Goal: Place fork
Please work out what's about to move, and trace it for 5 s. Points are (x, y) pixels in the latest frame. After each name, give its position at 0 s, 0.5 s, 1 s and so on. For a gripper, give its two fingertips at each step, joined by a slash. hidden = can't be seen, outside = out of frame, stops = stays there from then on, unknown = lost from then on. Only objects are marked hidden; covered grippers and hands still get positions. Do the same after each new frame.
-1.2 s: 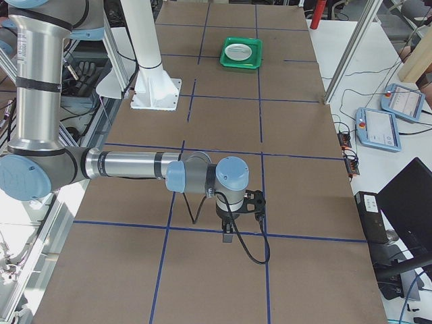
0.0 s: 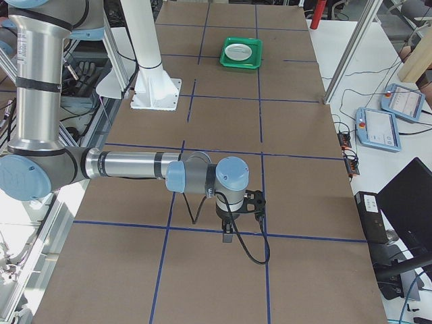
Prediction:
right gripper: outside outside (239, 39)/(239, 36) (241, 49)/(241, 46) (241, 52)/(241, 49) (240, 53)/(240, 51) (240, 53)/(240, 51) (239, 52)/(239, 50) (239, 50)/(239, 48) (239, 48)/(239, 46) (240, 45)/(240, 44)

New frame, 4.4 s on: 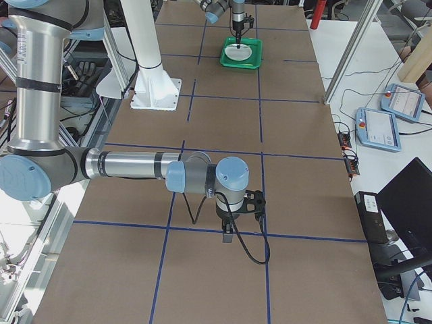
right gripper: (238, 48)/(238, 47) (240, 46)/(240, 44) (242, 44)/(242, 42) (243, 41)/(243, 39) (245, 38)/(245, 36) (247, 35)/(247, 32) (250, 20)/(250, 18) outside outside outside outside

